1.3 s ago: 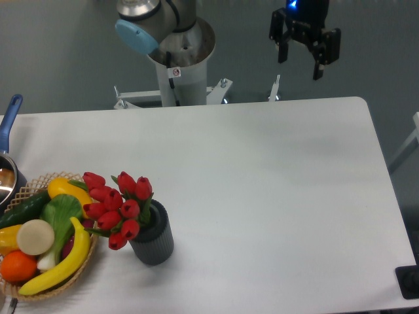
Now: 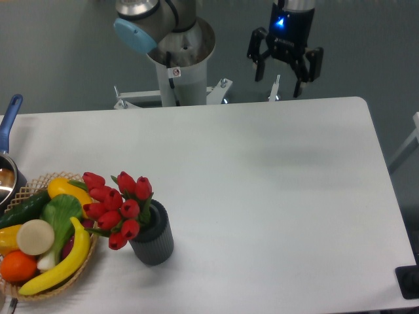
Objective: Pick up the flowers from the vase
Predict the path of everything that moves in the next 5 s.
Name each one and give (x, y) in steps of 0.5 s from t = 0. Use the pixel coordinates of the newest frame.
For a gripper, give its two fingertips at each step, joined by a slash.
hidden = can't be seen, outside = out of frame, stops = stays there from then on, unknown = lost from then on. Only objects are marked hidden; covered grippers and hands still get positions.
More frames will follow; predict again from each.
red tulip bouquet: (121, 211) (121, 211) (119, 209) (116, 207) (113, 206) (111, 205) stops
dark gray ribbed vase: (149, 233) (149, 233) (147, 231) (145, 228) (142, 227) stops
gripper: (295, 95)/(259, 81) (286, 116)/(247, 104) (248, 153)/(214, 135) (206, 183)/(178, 160) (241, 162)/(207, 144) (198, 171)/(168, 148) (166, 193)/(140, 165) (152, 216)/(129, 184) (140, 224)/(118, 191) (134, 224)/(115, 193) (128, 220)/(117, 202)

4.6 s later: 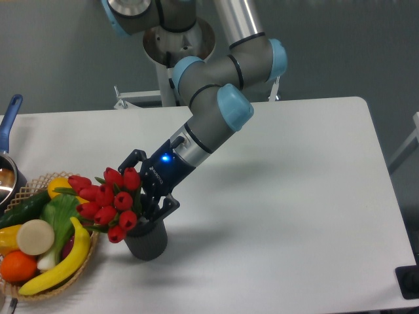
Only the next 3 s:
red tulip bouquet: (111, 205) (109, 204) (106, 201) (102, 190) (96, 170) (100, 143) (145, 122)
gripper: (133, 224)/(115, 194) (128, 220)/(117, 202) (125, 217)/(114, 200) (118, 208)/(106, 190) (114, 193)/(100, 175) (107, 172)/(88, 152) (162, 145)/(139, 127)

